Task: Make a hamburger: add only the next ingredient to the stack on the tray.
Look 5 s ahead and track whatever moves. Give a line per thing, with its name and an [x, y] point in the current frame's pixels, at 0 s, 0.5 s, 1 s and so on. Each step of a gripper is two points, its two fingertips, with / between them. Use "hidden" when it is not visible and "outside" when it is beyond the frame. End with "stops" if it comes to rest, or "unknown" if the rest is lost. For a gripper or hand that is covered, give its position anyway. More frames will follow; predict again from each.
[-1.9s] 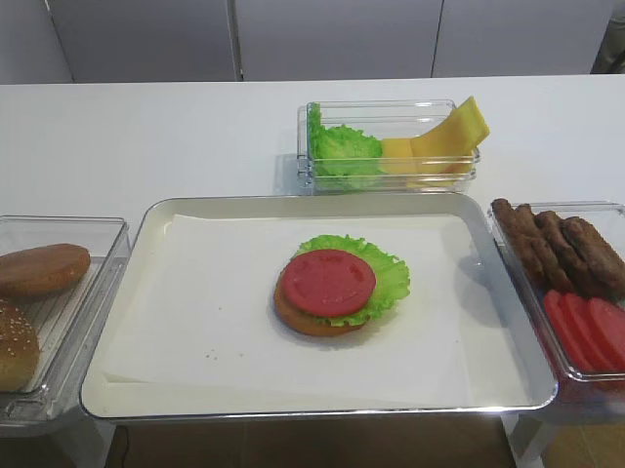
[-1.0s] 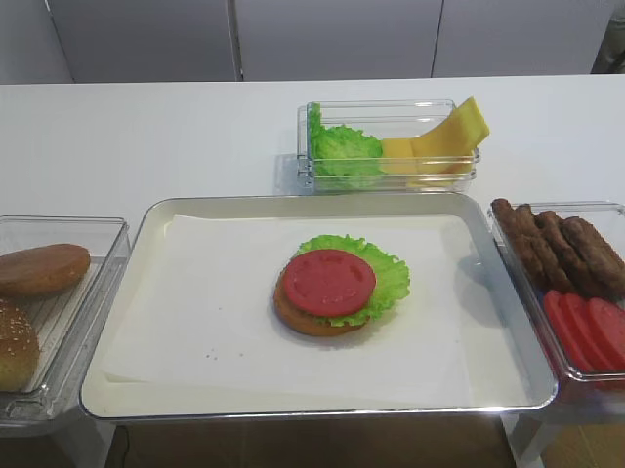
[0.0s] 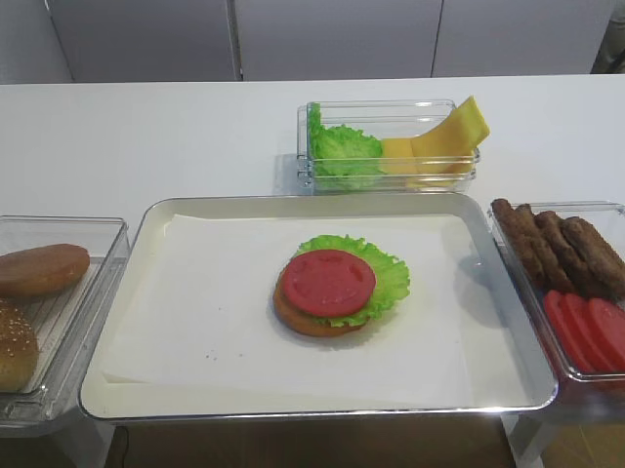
brown meat patty: [519, 244] [519, 244] [519, 244] [519, 244] [520, 244] [522, 244] [523, 243] [523, 226] [515, 168] [434, 203] [359, 238]
robot's right gripper: outside outside [616, 30]/outside [485, 166]/[539, 158] [479, 218]/[527, 206] [482, 227]/[517, 217] [494, 224]/[511, 219] [503, 200]/[521, 197] [541, 117]/[562, 111] [394, 177]/[410, 167] [319, 218]/[331, 206]

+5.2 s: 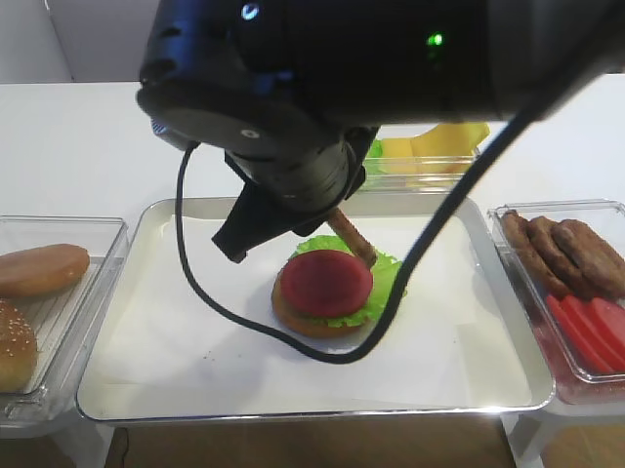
brown meat patty: [347, 232] [352, 241] [352, 245] [350, 248] [341, 261] [340, 266] stops
robot's right gripper: [314, 212]/[326, 200] [319, 225]/[329, 212] [318, 225]/[328, 213] [316, 233]/[326, 221] [308, 244]/[333, 213] [295, 277]/[342, 222] [338, 183]/[398, 151] [478, 126]/[538, 124] outside outside outside

